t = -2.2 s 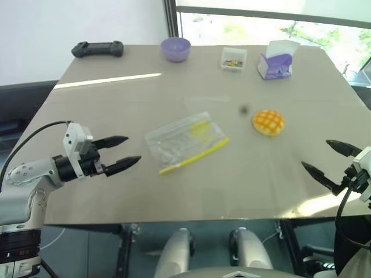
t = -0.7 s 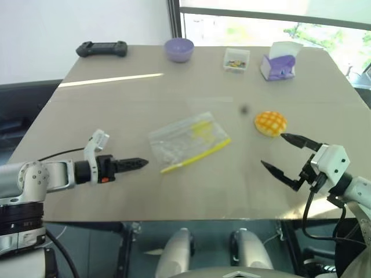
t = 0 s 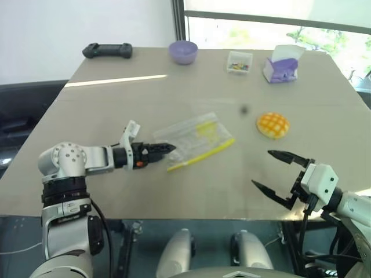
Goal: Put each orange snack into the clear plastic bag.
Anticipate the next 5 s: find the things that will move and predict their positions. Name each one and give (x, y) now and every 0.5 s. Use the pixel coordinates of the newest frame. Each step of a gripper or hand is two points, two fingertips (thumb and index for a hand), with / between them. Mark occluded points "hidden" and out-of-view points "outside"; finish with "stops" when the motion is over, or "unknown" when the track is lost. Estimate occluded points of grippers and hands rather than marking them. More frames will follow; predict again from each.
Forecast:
clear plastic bag with yellow zip: (192, 141) (200, 138) (203, 133) (205, 128) (209, 131) (211, 133) (216, 132) (215, 125) (211, 116) (207, 115) (204, 118)
black handheld controller: (108, 51) (108, 52) (105, 52) (99, 50) (99, 50) (101, 50) (106, 49) (101, 46) (53, 26) hidden hidden
left gripper: (173, 149)/(176, 147) (177, 152)/(181, 151) (180, 144)/(182, 143) (182, 138)/(184, 137) (183, 148)/(185, 147) (189, 154)/(192, 151) (199, 149)/(202, 145) (198, 133)/(201, 131) (191, 119)/(193, 118) (183, 115)/(185, 114) (171, 117)/(175, 116)
right gripper: (267, 151)/(251, 180) (264, 151)/(249, 180) (261, 148)/(246, 174) (262, 142)/(246, 166) (271, 144)/(252, 168) (277, 147)/(258, 170) (278, 148)/(258, 172) (271, 143)/(253, 167) (250, 126)/(234, 149) (236, 118)/(226, 135) (233, 119)/(229, 128)
human hand: outside outside outside outside outside (30, 48)/(42, 43) (82, 45)/(98, 39) (84, 47)/(99, 40) (49, 24)/(63, 25) outside outside

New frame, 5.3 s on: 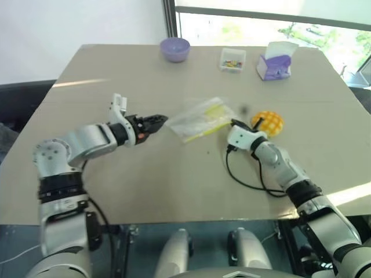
clear plastic bag with yellow zip: (202, 120) (193, 120) (190, 120) (191, 118) (195, 111) (196, 109) (196, 109) (196, 108) (196, 107) (198, 109) (198, 114)
left gripper: (165, 119)/(169, 118) (174, 133)/(179, 143) (179, 135)/(186, 145) (181, 135)/(183, 136) (174, 119)/(176, 121) (172, 115)/(174, 116) (173, 115)/(175, 117) (173, 113)/(174, 115) (174, 112)/(176, 114) (177, 112)/(179, 115) (184, 125)/(185, 127)
right gripper: (231, 119)/(231, 123) (224, 113)/(223, 116) (220, 111)/(219, 114) (220, 110)/(217, 115) (225, 108)/(213, 125) (243, 111)/(227, 118) (232, 108)/(212, 112) (219, 105)/(203, 109) (195, 104)/(192, 108) (197, 111)/(195, 114) (201, 116)/(198, 118)

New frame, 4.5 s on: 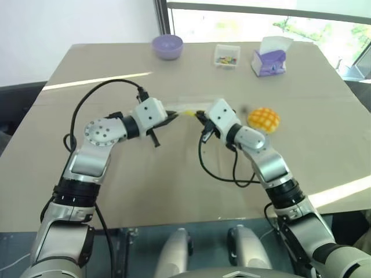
clear plastic bag with yellow zip: (198, 109) (198, 114) (194, 120) (196, 119) (200, 117) (202, 115) (202, 114) (202, 113) (202, 115) (203, 117) (204, 119)
round orange bun: (264, 120) (264, 120) (262, 120) (263, 120) (263, 120) (257, 121) (244, 123) (231, 124) (223, 125) (221, 124) (218, 123)
left gripper: (177, 112)/(179, 115) (184, 125)/(185, 127) (181, 126)/(182, 128) (179, 126)/(180, 129) (179, 124)/(180, 126) (179, 121)/(181, 123) (178, 120)/(181, 122) (178, 119)/(180, 121) (182, 120)/(184, 123) (186, 126)/(187, 129) (190, 132)/(191, 134)
right gripper: (197, 111)/(195, 114) (201, 116)/(198, 118) (206, 127)/(205, 131) (219, 113)/(208, 133) (244, 116)/(231, 132) (263, 126)/(253, 130) (250, 129)/(244, 134) (237, 132)/(235, 137) (230, 132)/(228, 137) (228, 131)/(226, 135) (225, 130)/(223, 133)

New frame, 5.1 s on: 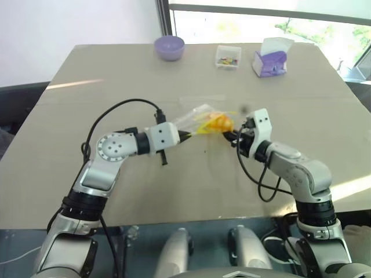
clear plastic bag with yellow zip: (204, 119) (200, 118) (206, 119) (206, 122) (209, 123) (212, 123) (212, 122) (210, 123) (210, 122) (216, 117) (227, 110)
round orange bun: (218, 123) (215, 122) (213, 118) (214, 122) (212, 124) (213, 124) (214, 123) (213, 124) (213, 123) (223, 118) (238, 113)
left gripper: (191, 133)/(192, 136) (190, 128)/(191, 130) (192, 130)/(192, 132) (192, 127)/(193, 129) (191, 122)/(193, 124) (192, 118)/(194, 121) (191, 119)/(193, 121) (190, 120)/(192, 123) (189, 121)/(191, 124) (192, 115)/(194, 117) (200, 101)/(202, 103)
right gripper: (225, 130)/(223, 133) (222, 129)/(220, 131) (219, 125)/(217, 127) (234, 122)/(224, 134) (243, 119)/(229, 138) (246, 122)/(233, 145) (246, 114)/(234, 138) (245, 117)/(234, 137) (240, 122)/(235, 133) (248, 115)/(248, 119) (267, 101)/(264, 107)

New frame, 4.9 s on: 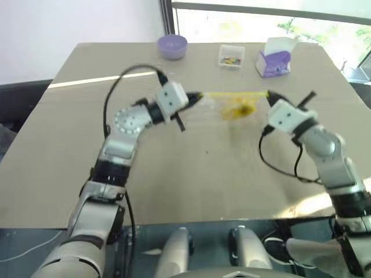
clear plastic bag with yellow zip: (230, 104) (219, 131) (218, 133) (219, 133) (219, 131) stops
round orange bun: (240, 108) (230, 130) stops
left gripper: (202, 93)/(203, 95) (193, 134)/(194, 137) (197, 133)/(199, 135) (198, 133)/(200, 136) (198, 131)/(200, 134) (197, 130)/(199, 133) (196, 129)/(198, 132) stops
right gripper: (268, 91)/(267, 96) (264, 142)/(256, 152) (231, 120)/(223, 136) (209, 119)/(204, 134) (204, 123)/(201, 135) (201, 124)/(198, 135) (198, 125)/(195, 136) (197, 126)/(195, 134) stops

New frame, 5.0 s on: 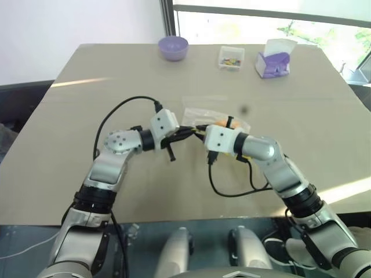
clear plastic bag with yellow zip: (219, 130) (219, 130) (219, 127) (218, 126) (218, 127) (218, 127) (217, 126) (213, 127) (212, 126) (220, 113) (225, 94)
round orange bun: (228, 131) (228, 131) (228, 130) (228, 130) (229, 129) (230, 129) (228, 128) (222, 130) (222, 129) (226, 114) (239, 101)
left gripper: (194, 127)/(195, 130) (193, 127)/(195, 130) (194, 129)/(196, 131) (193, 129)/(195, 132) (193, 130)/(195, 133) (195, 130)/(197, 133) (191, 128)/(192, 131) (187, 127)/(190, 130) (189, 126)/(191, 129) (190, 106)/(193, 109) (195, 75)/(198, 78)
right gripper: (195, 126)/(194, 133) (194, 128)/(194, 131) (204, 125)/(203, 129) (214, 128)/(214, 131) (232, 133)/(231, 136) (246, 136)/(245, 140) (257, 135)/(253, 144) (250, 139)/(243, 152) (245, 143)/(243, 147) (255, 108)/(254, 112) (265, 66)/(264, 70)

